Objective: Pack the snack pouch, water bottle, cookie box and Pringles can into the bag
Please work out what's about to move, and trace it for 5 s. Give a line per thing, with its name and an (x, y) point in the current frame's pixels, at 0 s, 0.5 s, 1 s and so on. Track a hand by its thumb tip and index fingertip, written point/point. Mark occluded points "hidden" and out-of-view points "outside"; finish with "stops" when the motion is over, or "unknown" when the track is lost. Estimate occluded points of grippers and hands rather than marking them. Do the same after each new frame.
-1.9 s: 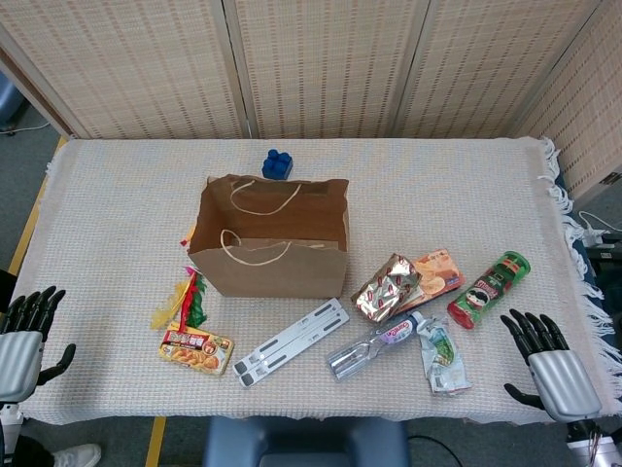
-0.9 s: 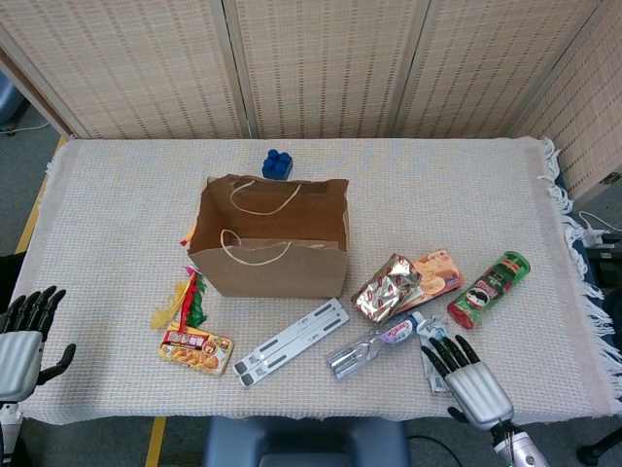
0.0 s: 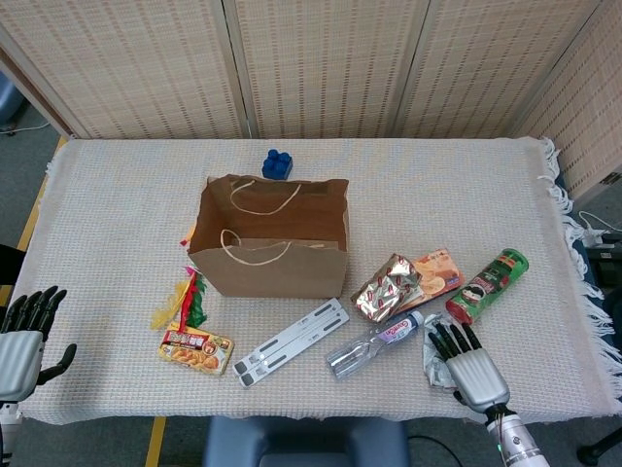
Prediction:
white and green snack pouch: (443, 352) (440, 343) (445, 340) (448, 299) (410, 230) (340, 201) (304, 216) (316, 231) (317, 240) stops
right robot hand: (454, 392)/(430, 335) (449, 376)/(430, 331) (448, 365)/(439, 337) (453, 332)/(448, 299) (414, 267)/(410, 229) (344, 238)/(337, 199) (308, 247)/(296, 203) (322, 244)/(304, 181) (371, 263)/(357, 195) (410, 318)/(383, 255) (397, 327)/(368, 269)

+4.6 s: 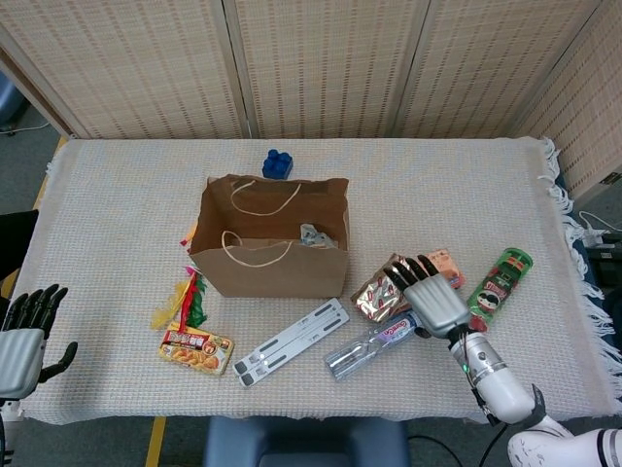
gold foil snack pouch: (387, 289) (387, 289) (394, 290) (410, 254) (363, 214) (324, 208) (323, 213) hidden hidden hidden hidden
right robot hand: (416, 331)/(385, 270) (392, 326)/(363, 269) (396, 313)/(377, 271) (410, 274)/(397, 232) (363, 237)/(350, 188) (317, 234)/(302, 179) (308, 242)/(289, 179) (339, 246)/(318, 174) (404, 310)/(372, 249) (402, 362)/(359, 311) (375, 378)/(331, 335)

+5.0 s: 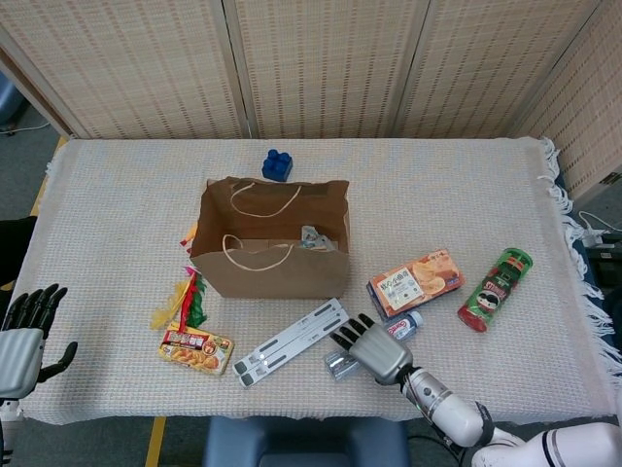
clear water bottle: (372, 344) (384, 350) (390, 299) (361, 227) (306, 197) (278, 212) (279, 220) (263, 238) (255, 247) stops
right robot hand: (375, 378)/(331, 335) (366, 373)/(338, 338) (367, 317)/(353, 280) (339, 244)/(335, 201) (283, 213)/(284, 169) (253, 227)/(254, 185) (273, 232)/(273, 164) (352, 245)/(352, 171) (404, 290)/(393, 223) (411, 326)/(389, 267) (398, 320)/(378, 267)

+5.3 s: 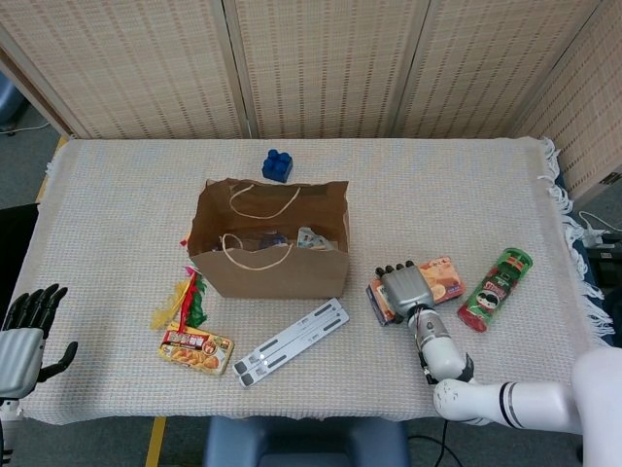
orange cookie box: (416, 290) (426, 247) (413, 169) (336, 149) (320, 179) (313, 183) (288, 226) stops
right robot hand: (397, 319)/(377, 271) (402, 282)/(391, 231) (386, 227)/(365, 161) (307, 216)/(266, 188) (322, 239)/(270, 202) (333, 234)/(259, 211) (343, 232)/(271, 207) (392, 251)/(346, 190) (481, 307)/(450, 239) (514, 339)/(479, 284) (491, 326)/(461, 283)

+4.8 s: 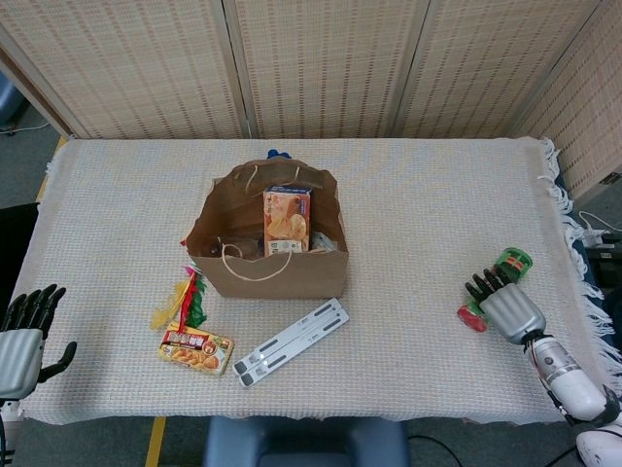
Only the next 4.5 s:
green Pringles can: (496, 289) (496, 289) (494, 260) (483, 193) (380, 165) (307, 203) (291, 222) (272, 253) (259, 274) (259, 273)
right robot hand: (498, 326)/(466, 284) (480, 325)/(452, 282) (481, 299)/(460, 256) (470, 243)/(458, 190) (383, 240)/(353, 174) (308, 263)/(279, 208) (290, 271)/(265, 219) (305, 255)/(283, 192) (359, 249)/(347, 176) (422, 261)/(424, 185)

